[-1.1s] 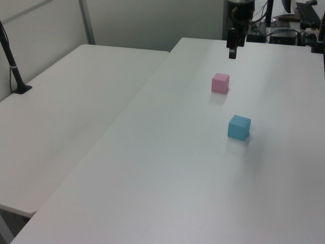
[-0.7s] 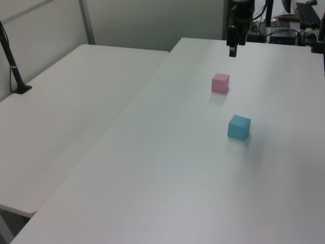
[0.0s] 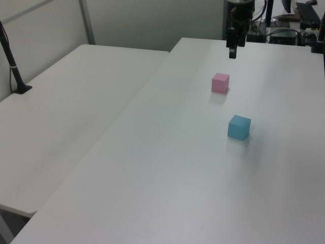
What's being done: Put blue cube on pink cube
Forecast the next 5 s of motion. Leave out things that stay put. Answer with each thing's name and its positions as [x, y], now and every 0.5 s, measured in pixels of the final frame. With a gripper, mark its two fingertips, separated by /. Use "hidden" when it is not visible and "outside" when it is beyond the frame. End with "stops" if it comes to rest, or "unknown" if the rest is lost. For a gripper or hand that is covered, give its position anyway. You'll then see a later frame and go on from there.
blue cube: [239, 128] [239, 128] [239, 128] [238, 128] [238, 128] [238, 128] [239, 128] [240, 127] [240, 105] [233, 73] [223, 55]
gripper: [241, 47]/[233, 58] [240, 70]/[233, 81] [241, 101]/[235, 115] [243, 114]/[238, 128] [242, 118]/[236, 133] [242, 117]/[235, 132] [241, 112]/[233, 126] [240, 118]/[235, 127] [240, 102]/[236, 109] [234, 66]/[230, 72] [224, 45]/[219, 50]

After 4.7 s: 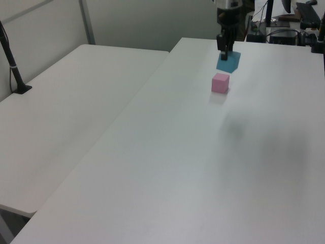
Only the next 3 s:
blue cube: [229, 62] [219, 48] [221, 58] [222, 62] [224, 69] [223, 70] [222, 71]
gripper: [229, 55]/[225, 61] [221, 42]/[215, 47] [222, 51]/[217, 56] [224, 56]/[219, 61] [225, 62]/[221, 68] [225, 63]/[219, 69] [228, 56]/[219, 66]

